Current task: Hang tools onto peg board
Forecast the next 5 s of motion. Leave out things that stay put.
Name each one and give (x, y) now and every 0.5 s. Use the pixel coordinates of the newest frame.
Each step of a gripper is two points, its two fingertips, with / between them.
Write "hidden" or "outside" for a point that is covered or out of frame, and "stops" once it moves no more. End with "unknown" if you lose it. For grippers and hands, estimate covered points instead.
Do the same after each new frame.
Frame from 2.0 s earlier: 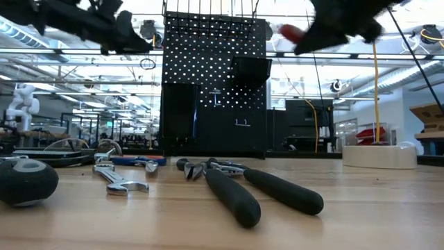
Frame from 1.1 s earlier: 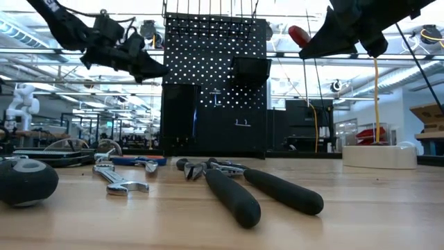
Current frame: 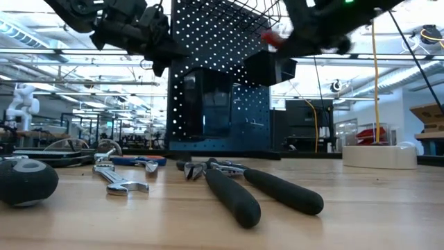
red T-handle hex key: (277, 61) (239, 51) (239, 50) (239, 53) (239, 55) (239, 58) (239, 60) (239, 63) (238, 61) (238, 59) (234, 57)
robot's right gripper: (273, 56)/(273, 56) (237, 45)/(237, 45) (237, 43)/(237, 43) (236, 49)/(236, 49) (236, 53)/(236, 53) (237, 54)/(237, 54) (237, 58)/(237, 58) (236, 58)/(239, 59) (235, 59)/(239, 60) (235, 55)/(239, 57) (230, 50)/(234, 52)

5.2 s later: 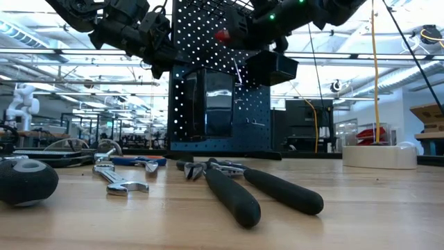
red T-handle hex key: (232, 56) (232, 57) (258, 115) (315, 137) (372, 160) (406, 174) (406, 174) (406, 174) (406, 174) (384, 154) (330, 106)
robot's right gripper: (227, 46)/(231, 47) (222, 46)/(226, 47) (220, 38)/(220, 38) (269, 34)/(269, 34) (398, 116)/(390, 121) (431, 136)/(413, 140) outside/(416, 137) (405, 149)/(395, 149) (415, 167)/(415, 169) (438, 188)/(440, 193) outside

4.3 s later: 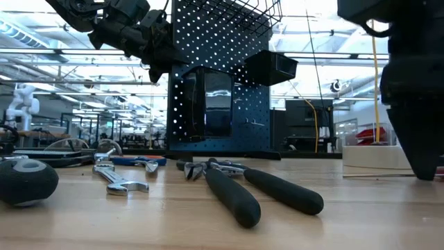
red T-handle hex key: (406, 174) (352, 125) (298, 77) (244, 29) (228, 26) (225, 32) (226, 36) (228, 40) (230, 44) (230, 52) (232, 64)
robot's left gripper: (189, 70)/(190, 63) (189, 70)/(190, 63) (189, 70)/(190, 63) (190, 69)/(191, 62) (190, 69)/(191, 62) (190, 69)/(191, 62) (190, 69)/(191, 62) (194, 66)/(195, 58) (196, 63)/(199, 55) stops
robot's right gripper: (425, 178)/(428, 181) outside (417, 148)/(416, 148) (233, 15)/(233, 15) (232, 28)/(232, 28) (226, 29)/(226, 29) (232, 45)/(232, 45) (238, 41)/(238, 41) (245, 43)/(245, 43) (242, 51)/(242, 51) (244, 62)/(244, 62)

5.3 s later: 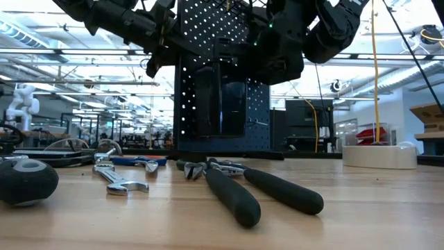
red T-handle hex key: (234, 71) (234, 69) (238, 64) (240, 70) (241, 79) (240, 84) (244, 90) (237, 93) (228, 94) (221, 95) (214, 98)
black pegboard with bins: (225, 76) (225, 76) (225, 76) (225, 76) (225, 76) (224, 76) (224, 76) (220, 78) (215, 80) (212, 82) (210, 83)
robot's left gripper: (196, 62)/(199, 54) (196, 63)/(199, 54) (196, 63)/(199, 54) (196, 63)/(199, 55) (195, 63)/(199, 55) (195, 63)/(199, 55) (195, 64)/(198, 56) (191, 67)/(194, 60) (171, 79)/(175, 75) (165, 83)/(165, 81) (162, 93)/(162, 92)
robot's right gripper: (245, 69)/(245, 69) (243, 68)/(248, 68) (240, 56)/(253, 59) (235, 66)/(249, 69) (231, 64)/(244, 70) (228, 55)/(240, 64) (220, 55)/(230, 66) (236, 32)/(243, 45) (267, 3)/(271, 18) (279, 15)/(282, 24) (283, 15)/(285, 23)

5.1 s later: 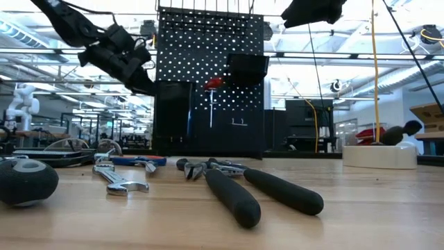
robot's left gripper: (163, 96)/(163, 95) (169, 100)/(170, 98) (159, 90)/(160, 88) (148, 57)/(148, 52) (148, 30)/(144, 22) (147, 66)/(141, 57) (157, 92)/(151, 85) (160, 101)/(151, 92) (66, 92)/(37, 81) (26, 150)/outside (23, 185)/outside
robot's right gripper: (282, 18)/(285, 25) (283, 32)/(286, 37) (284, 33)/(288, 38) (290, 41)/(294, 46) (287, 40)/(291, 46) (275, 44)/(279, 52) (267, 68)/(271, 73) (260, 74)/(265, 79) stops

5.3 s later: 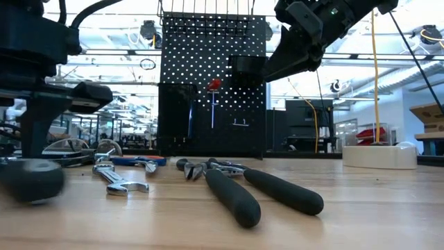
ratchet with black and grey handle: (28, 179) (58, 177) (78, 175) stops
silver combination wrench: (119, 180) (132, 179) (139, 178) stops
robot's left gripper: (29, 185)/(1, 190) (54, 163)/(36, 165) outside outside outside outside outside outside outside outside outside

